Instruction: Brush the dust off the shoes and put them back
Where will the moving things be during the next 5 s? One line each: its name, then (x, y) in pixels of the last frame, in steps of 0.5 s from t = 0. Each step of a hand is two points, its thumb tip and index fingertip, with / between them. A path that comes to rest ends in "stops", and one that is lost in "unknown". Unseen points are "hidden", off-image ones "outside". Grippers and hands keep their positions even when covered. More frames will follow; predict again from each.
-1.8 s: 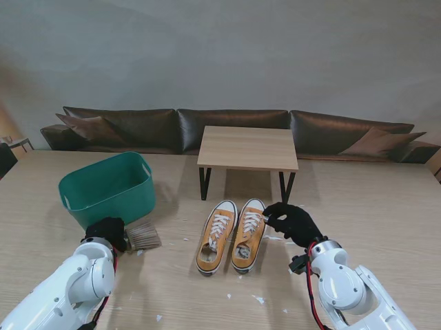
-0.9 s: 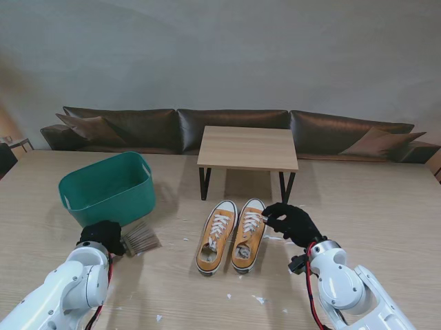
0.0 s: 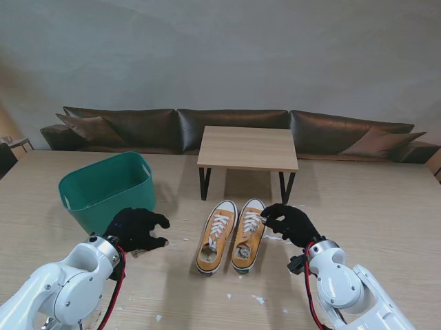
mustard sneaker with black sole: (216, 237) (216, 237) (216, 237) (216, 238) (216, 240) (213, 242) (211, 240) (211, 230) (214, 220) (220, 215) (223, 216)
left hand: (167, 243)/(168, 226) (178, 254)/(189, 240) (189, 267)/(210, 254) (191, 270)/(208, 261) (189, 269)/(203, 263) (188, 274)/(202, 262) (193, 268)/(200, 250) (200, 252)/(204, 229) (205, 236)/(209, 211) (210, 229)/(215, 203) (216, 226)/(220, 201)
right hand: (262, 219)/(261, 215) (262, 219)/(261, 215) (263, 219)/(261, 215) (262, 219)/(261, 215) (262, 219)/(260, 215) (261, 219)/(260, 215) (261, 220)/(260, 215) (248, 224)/(248, 205) (232, 230)/(232, 193) (223, 235)/(223, 186) (217, 234)/(223, 190)

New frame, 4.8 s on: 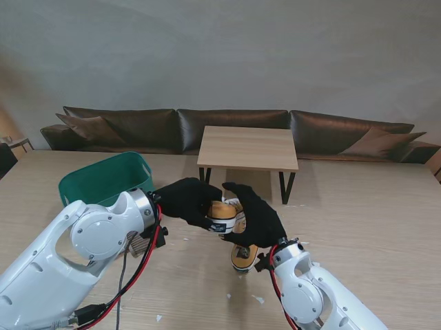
mustard sneaker with black sole: (223, 216) (222, 215) (212, 218) (209, 214) (213, 204) (218, 202) (220, 206) (213, 209) (205, 219) (194, 244) (199, 246)
left hand: (216, 228)/(220, 202) (217, 225)/(219, 198) (202, 206)/(209, 185) (197, 205)/(198, 177) (206, 221)/(201, 188) (216, 222)/(208, 193) (223, 223)/(213, 195) (214, 219)/(204, 197) (208, 223)/(194, 205) (200, 244)/(186, 227) (206, 244)/(194, 227)
right hand: (220, 236)/(223, 185) (212, 232)/(223, 198) (202, 227)/(218, 197) (199, 217)/(218, 189) (204, 202)/(226, 178) (209, 191)/(232, 171) (210, 187)/(233, 171) (219, 185)/(236, 170) (225, 184)/(227, 173) (236, 183)/(236, 173) (241, 187)/(241, 177)

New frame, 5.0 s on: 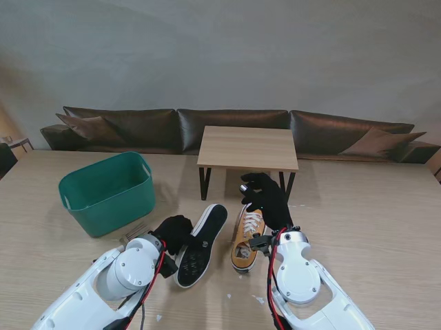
left hand: (206, 244)/(194, 227) (209, 241)/(196, 225) (206, 237)/(192, 223) (205, 237)/(199, 215) (201, 239)/(204, 211) (200, 231)/(198, 206) (203, 224)/(197, 211) (203, 234)/(210, 218) (203, 238)/(216, 222) (198, 238)/(210, 221) (196, 241)/(208, 220)
right hand: (241, 187)/(241, 177) (246, 186)/(245, 177) (248, 187)/(247, 179) (248, 189)/(247, 180) (249, 189)/(247, 180) (248, 190)/(247, 181) (249, 191)/(247, 183) (250, 192)/(248, 184) stops

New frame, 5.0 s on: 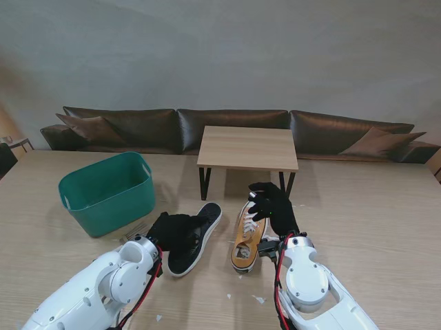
left hand: (196, 241)/(208, 220) (196, 241)/(203, 210) (197, 242)/(203, 210) (197, 240)/(203, 210) (198, 234)/(203, 210) (198, 233)/(203, 212) (201, 234)/(203, 214) stops
right hand: (250, 194)/(249, 186) (250, 194)/(249, 187) (250, 194)/(248, 187) (249, 195)/(248, 188) (248, 197)/(247, 190) (242, 215)/(240, 207) (240, 245)/(241, 232) (242, 258)/(239, 246) (240, 271)/(239, 255) (241, 270)/(239, 254) (238, 267)/(236, 252)

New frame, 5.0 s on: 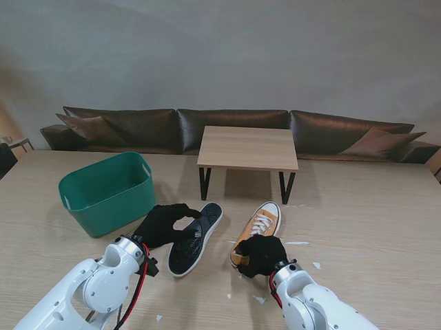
mustard sneaker with black sole: (256, 237) (250, 233) (245, 230) (242, 227) (237, 219) (239, 218) (235, 218) (227, 222) (231, 222) (232, 223) (233, 226)
left hand: (200, 234)/(201, 217) (204, 237)/(207, 214) (209, 240)/(214, 211) (222, 238)/(227, 205) (236, 236)/(227, 205) (245, 234)/(230, 204) (243, 226)/(226, 199) (233, 221)/(216, 195) (238, 217)/(220, 190) (240, 218)/(223, 192) (238, 213)/(223, 192)
right hand: (238, 267)/(236, 252) (238, 245)/(240, 234) (238, 223)/(244, 215) (236, 207)/(244, 201) (233, 198)/(242, 190) (235, 188)/(242, 185) (242, 182)/(243, 178) (245, 198)/(243, 184) (240, 225)/(243, 199) (226, 226)/(242, 208) (226, 225)/(243, 211)

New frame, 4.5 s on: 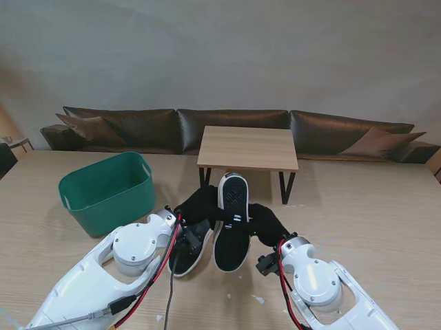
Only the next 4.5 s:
mustard sneaker with black sole: (232, 223) (233, 226) (239, 238) (243, 246) (243, 246) (248, 247) (250, 248) (254, 248) stops
left hand: (240, 218)/(223, 192) (238, 213)/(223, 192) (223, 203)/(217, 183) (209, 203)/(208, 183) (205, 207)/(205, 188) (205, 208)/(204, 190) (205, 209)/(204, 192) (205, 210)/(205, 195) stops
right hand: (226, 226)/(242, 208) (226, 225)/(243, 211) (230, 232)/(249, 221) (234, 238)/(253, 228) (236, 236)/(253, 230) (238, 234)/(255, 228) (240, 235)/(256, 228) (245, 233)/(261, 223) (249, 232)/(263, 221) (252, 231)/(266, 218)

